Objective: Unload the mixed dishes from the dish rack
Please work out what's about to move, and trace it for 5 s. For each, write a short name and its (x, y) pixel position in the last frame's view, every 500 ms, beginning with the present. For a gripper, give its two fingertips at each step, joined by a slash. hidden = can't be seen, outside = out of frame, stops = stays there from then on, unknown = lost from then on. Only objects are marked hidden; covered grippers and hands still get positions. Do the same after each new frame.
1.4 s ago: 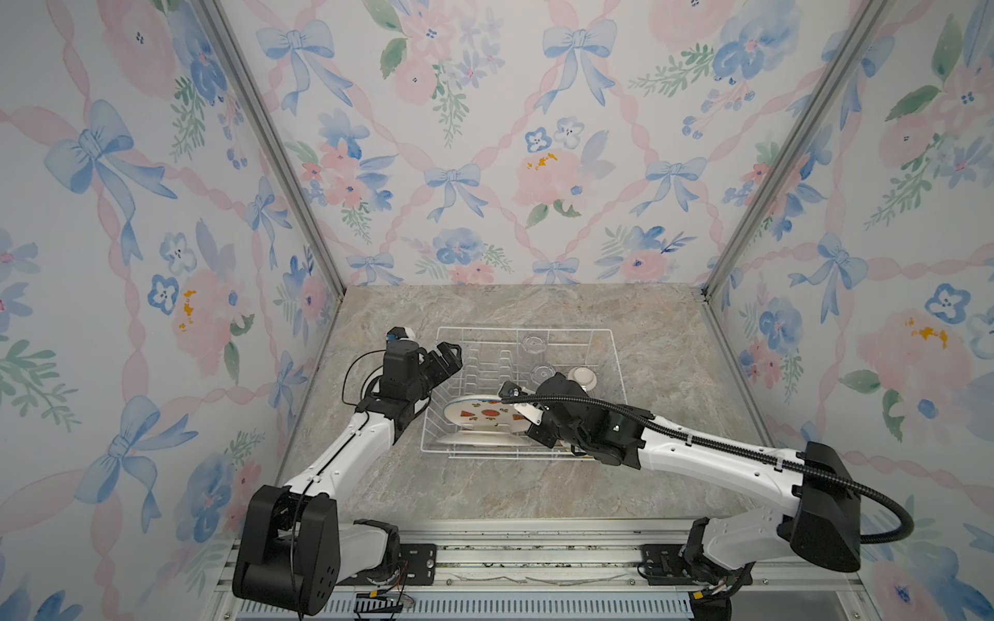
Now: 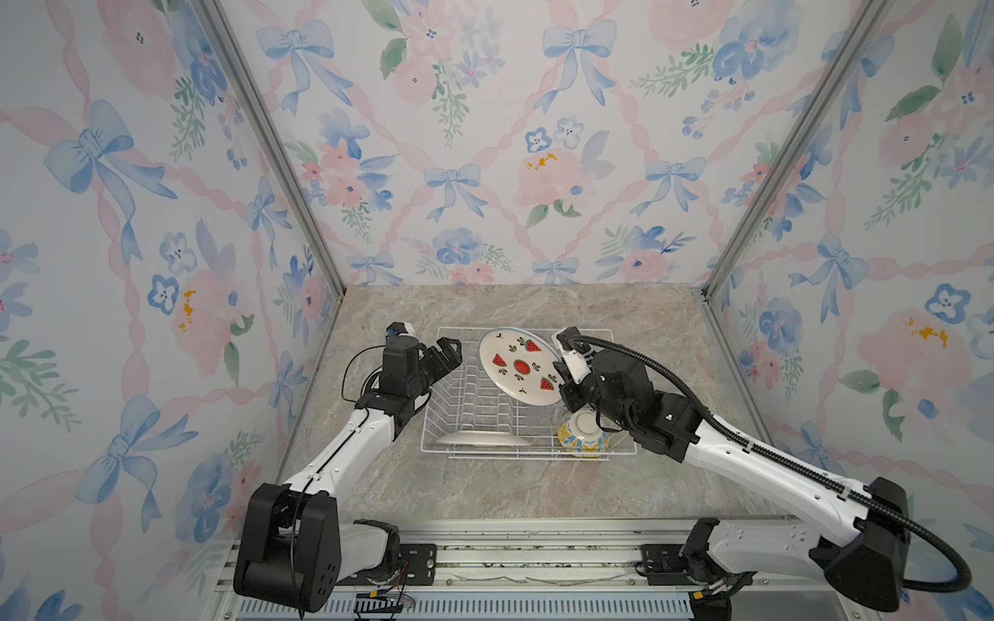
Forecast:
white watermelon-pattern plate: (523, 366) (532, 356) (540, 346) (540, 338) (528, 332) (522, 330) (521, 329) (523, 328) (523, 329) (517, 336) (495, 335)
robot's left gripper: (432, 363)/(459, 343) (432, 363)/(459, 344) (436, 357)/(462, 338) (467, 354)/(491, 339) (485, 343)/(503, 332) (489, 340)/(500, 333) (492, 334)/(497, 331) (493, 331)/(496, 329) (494, 329)/(497, 328) (491, 332)/(493, 330) (471, 342)/(473, 340)
robot's right gripper: (555, 363)/(559, 361) (568, 352)/(571, 351) (586, 337)/(589, 338) (572, 337)/(575, 338) (563, 332)/(565, 334) (558, 335)/(560, 336) (558, 335)/(559, 336) (557, 334)/(561, 337) (554, 332)/(562, 339) (548, 325)/(565, 339) (547, 316)/(565, 328)

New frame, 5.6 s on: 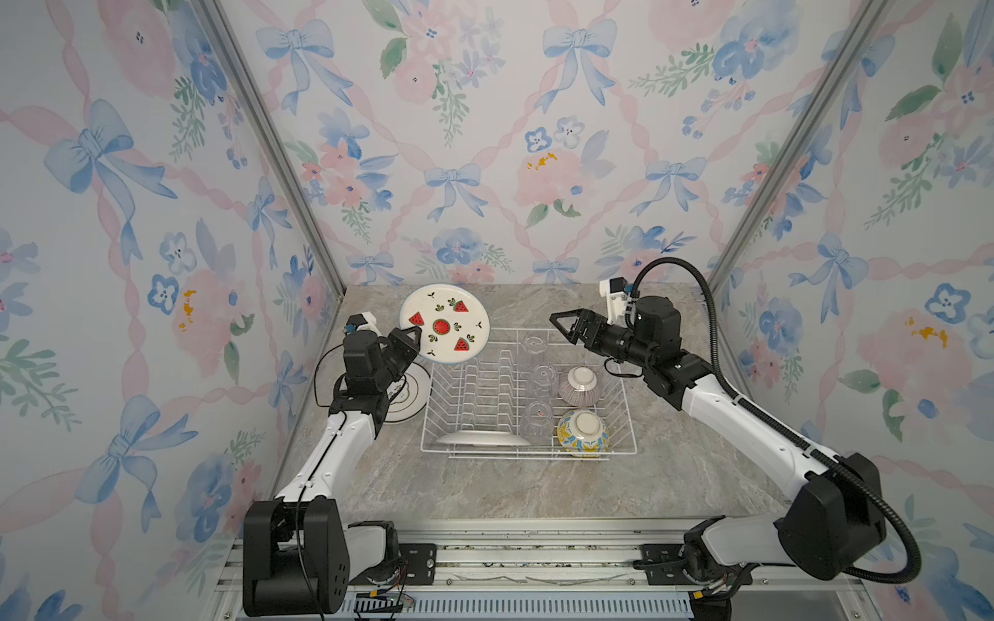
white watermelon-pattern plate: (444, 323) (408, 335) (383, 348) (375, 363) (381, 375) (390, 387) (392, 389) (394, 392) (398, 392) stops
robot's left gripper: (417, 332)/(419, 329) (380, 350)/(382, 346) (358, 364)/(359, 360) (353, 383)/(355, 380) (357, 393)/(359, 389) (369, 400)/(371, 396) (371, 396)/(373, 392) (365, 411)/(381, 385) (371, 421)/(392, 390) (371, 413)/(394, 384) (365, 415)/(390, 385)
robot's right gripper: (551, 318)/(571, 327) (552, 322)/(573, 330) (555, 326)/(577, 331) (555, 331)/(579, 335) (556, 333)/(580, 337) (555, 336)/(580, 340) (552, 338)/(578, 342) (550, 340)/(575, 344) (548, 341)/(574, 345) (544, 344)/(571, 346) (536, 350)/(565, 347)

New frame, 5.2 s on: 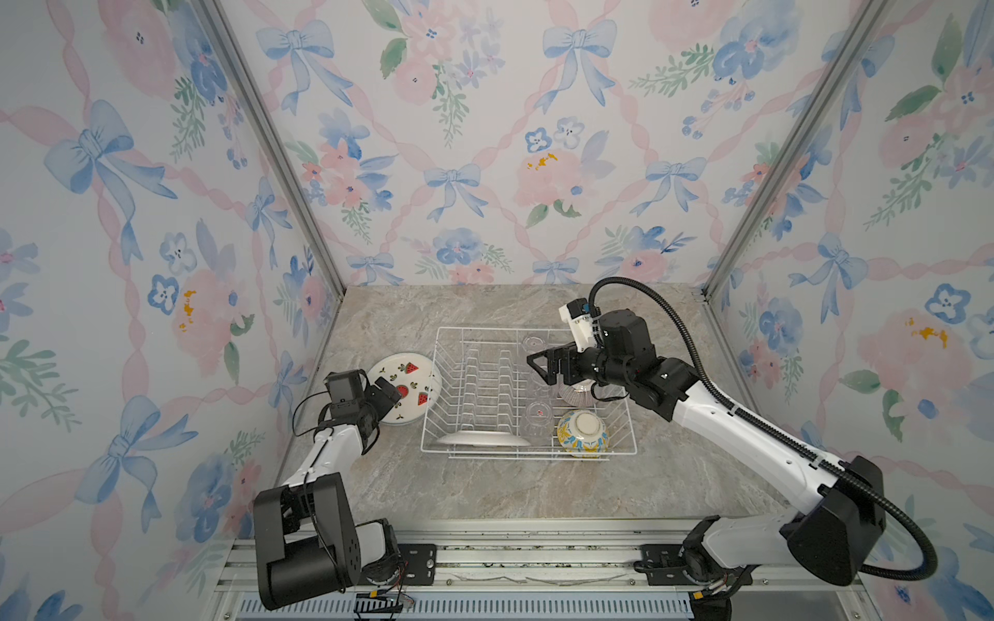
robot's left gripper: (369, 417)/(394, 388) (380, 409)/(407, 382) (395, 403)/(422, 378) (408, 398)/(436, 375) stops
robot's right gripper: (528, 360)/(557, 351) (515, 378)/(545, 358) (505, 405)/(530, 375) (502, 428)/(524, 392) (499, 446)/(518, 409) (496, 447)/(515, 411) (495, 440)/(508, 414) (497, 433)/(502, 422) (500, 427)/(504, 419) stops

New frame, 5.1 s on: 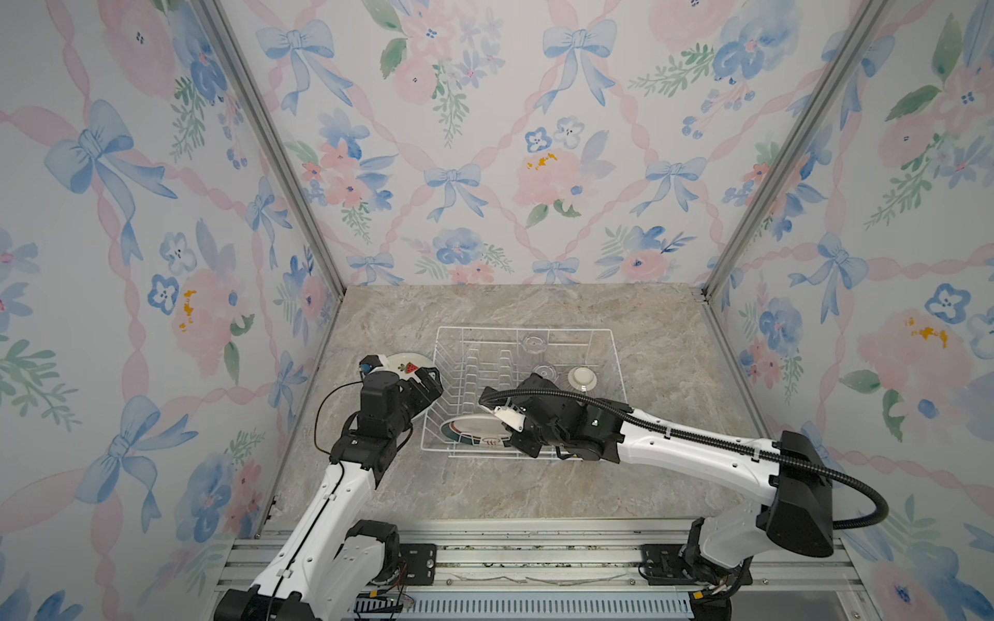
green-rimmed plate: (486, 430) (486, 420) (485, 410) (485, 402) (488, 395) (496, 379) (504, 357) (501, 352) (494, 351) stops
robot's left gripper: (408, 394)/(436, 371) (407, 392)/(436, 369) (406, 391)/(435, 368) (406, 387)/(435, 364) (406, 383)/(435, 360) (407, 380)/(436, 358) (415, 377)/(442, 355) (425, 370)/(450, 350) (448, 368)/(472, 351) (461, 355)/(475, 347) (471, 348)/(473, 346)
robot's right gripper: (504, 423)/(507, 417) (509, 414)/(512, 409) (512, 399)/(514, 396) (516, 393)/(517, 391) (520, 387)/(522, 385) (531, 374)/(533, 373) (540, 358)/(542, 358) (536, 356)/(538, 356) (530, 355)/(532, 355) (526, 354)/(528, 354) (524, 350)/(531, 351)

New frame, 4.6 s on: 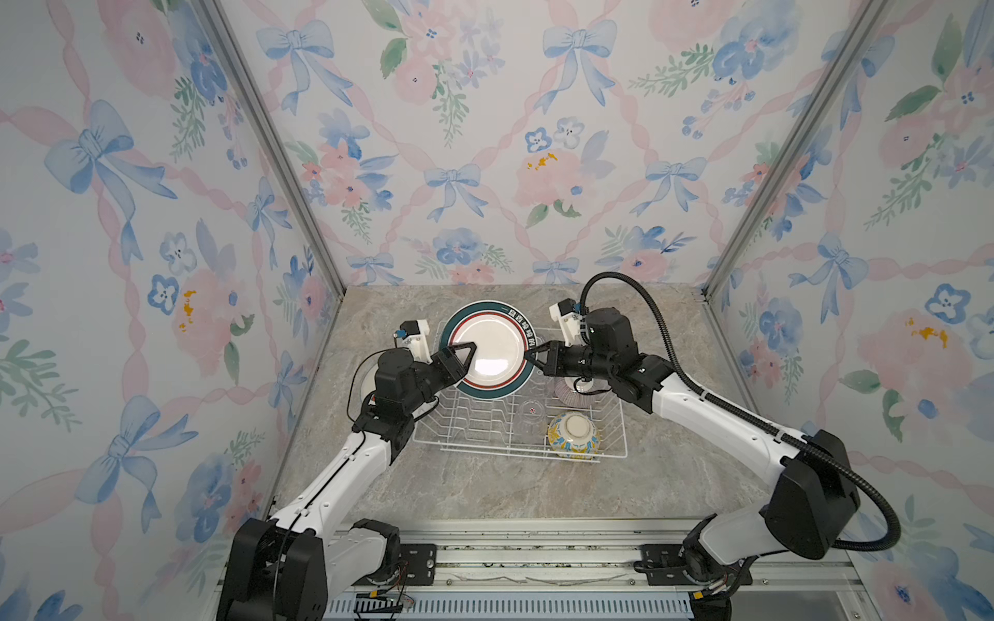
green-rimmed plate: (488, 349) (493, 348) (494, 349) (494, 351) (487, 351) (458, 349) (413, 347) (378, 351) (360, 361) (358, 372) (372, 377)
robot's left gripper: (463, 353)/(475, 346) (472, 347)/(473, 346) (472, 349)/(474, 348) (471, 351)/(473, 350) (469, 351)/(470, 350) (440, 351)/(441, 349) (394, 358)/(395, 356) (360, 367)/(362, 364) (340, 382)/(341, 379) (339, 388)/(340, 385) (355, 394)/(356, 391)
robot's right gripper: (526, 354)/(527, 354) (520, 350)/(531, 353) (515, 348)/(534, 352) (515, 346)/(539, 349) (521, 344)/(546, 346) (526, 345)/(552, 347) (530, 348)/(558, 349) stops

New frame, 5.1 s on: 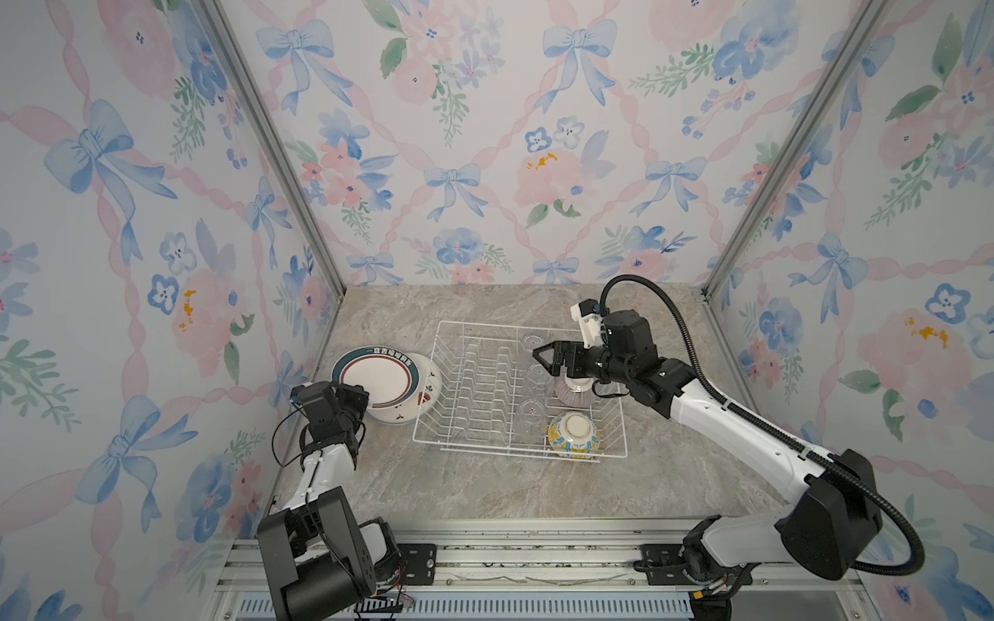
green-rimmed plate: (376, 377) (390, 381) (396, 385) stops
robot's left gripper: (360, 392)/(361, 389) (373, 392)/(377, 382) (370, 400)/(385, 369) (360, 411)/(382, 379) (356, 408)/(381, 377) (354, 404)/(381, 374) (355, 402)/(382, 373) (364, 396)/(392, 369) (391, 384)/(420, 361) (409, 380)/(439, 360) (418, 380)/(450, 362)

